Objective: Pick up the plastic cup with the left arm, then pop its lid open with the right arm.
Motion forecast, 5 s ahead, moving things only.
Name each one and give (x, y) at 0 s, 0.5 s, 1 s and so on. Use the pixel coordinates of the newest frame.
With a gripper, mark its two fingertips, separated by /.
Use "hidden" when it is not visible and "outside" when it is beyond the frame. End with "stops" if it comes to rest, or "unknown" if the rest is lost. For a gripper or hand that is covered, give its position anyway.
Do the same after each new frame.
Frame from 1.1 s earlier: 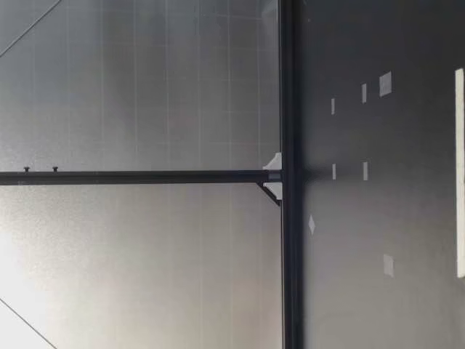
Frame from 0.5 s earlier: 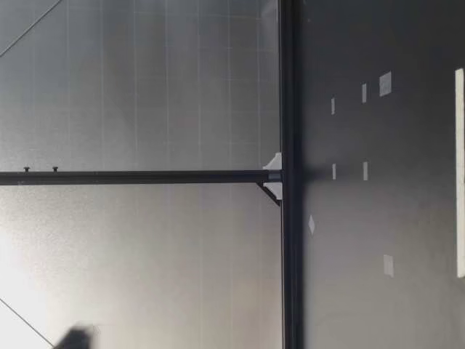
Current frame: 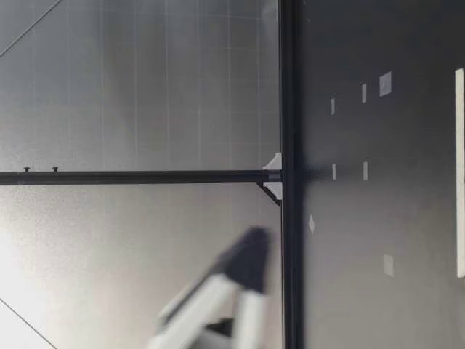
translucent plastic cup: hidden hidden hidden hidden hidden hidden hidden hidden (319, 120) (159, 161) (163, 161)
clear plastic lid: hidden hidden hidden hidden hidden hidden hidden hidden (308, 103) (137, 153) (141, 154)
left gripper: (263, 231)/(254, 229) (411, 203)/(387, 196) (460, 192)/(455, 178) (464, 182)/(464, 163) (464, 173)/(464, 152) (464, 151)/(464, 138) (450, 135)/(443, 133) (424, 130)/(407, 134) (343, 137)/(329, 143) (179, 161)/(190, 164) (185, 161)/(195, 164)
right gripper: outside outside (464, 42)/(464, 46) (464, 26)/(464, 36) outside outside outside outside outside (113, 71)/(199, 95) (82, 102)/(173, 127)

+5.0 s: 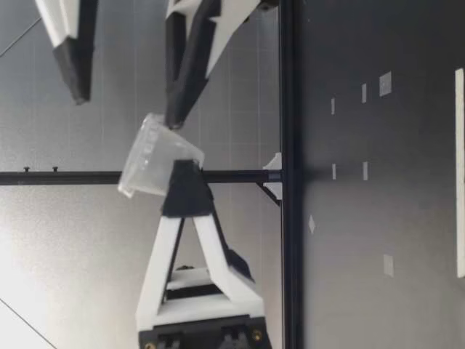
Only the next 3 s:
translucent plastic cup: (163, 161) (186, 165) (148, 173) (150, 173) (158, 171) stops
left gripper: (185, 161)/(195, 164) (211, 159)/(222, 163) (170, 167)/(189, 168) (171, 167)/(190, 168) (180, 166)/(198, 167) stops
right gripper: (82, 102)/(173, 127) (9, 63)/(16, 67) (95, 48)/(104, 49) (125, 50)/(134, 49) (137, 55)/(147, 54) (140, 53)/(151, 52) (142, 52)/(153, 51)

